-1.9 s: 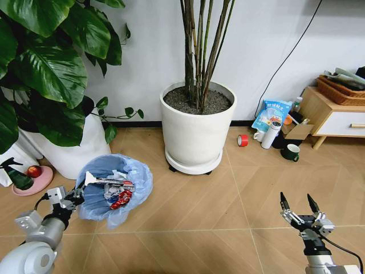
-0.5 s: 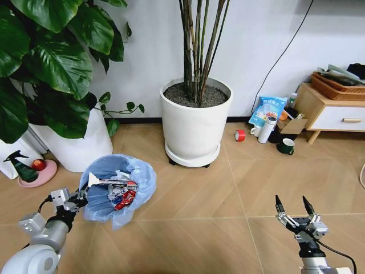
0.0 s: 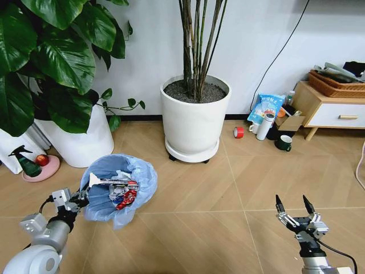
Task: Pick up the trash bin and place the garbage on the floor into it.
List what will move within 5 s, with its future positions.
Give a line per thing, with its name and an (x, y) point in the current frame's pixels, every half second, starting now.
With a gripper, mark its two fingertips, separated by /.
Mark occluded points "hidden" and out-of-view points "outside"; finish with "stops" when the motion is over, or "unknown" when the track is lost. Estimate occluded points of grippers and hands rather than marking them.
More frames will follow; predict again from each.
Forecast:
robot's right gripper: (302, 196)/(279, 197) (302, 197)/(278, 198) (300, 197)/(277, 198) (299, 197)/(276, 198) (298, 197)/(275, 198) (297, 197)/(275, 198) (296, 197)/(274, 198) (297, 197)/(274, 198) (296, 197)/(274, 198) (297, 198)/(274, 199) (293, 195)/(271, 197)

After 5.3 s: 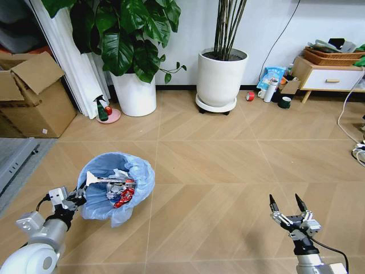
robot's left gripper: (86, 182)/(87, 182) (85, 182)/(85, 182) (84, 182)/(84, 182) (83, 183)/(83, 183) (83, 182)/(83, 182) (83, 182)/(83, 182) (83, 183)/(83, 183) (83, 183)/(83, 183) (80, 186)/(80, 186) (86, 192)/(86, 192) (86, 185)/(86, 185)

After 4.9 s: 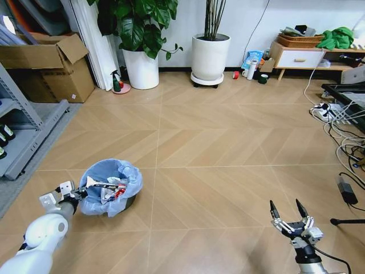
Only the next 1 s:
robot's left gripper: (86, 186)/(86, 186) (83, 184)/(86, 183) (71, 182)/(84, 177)

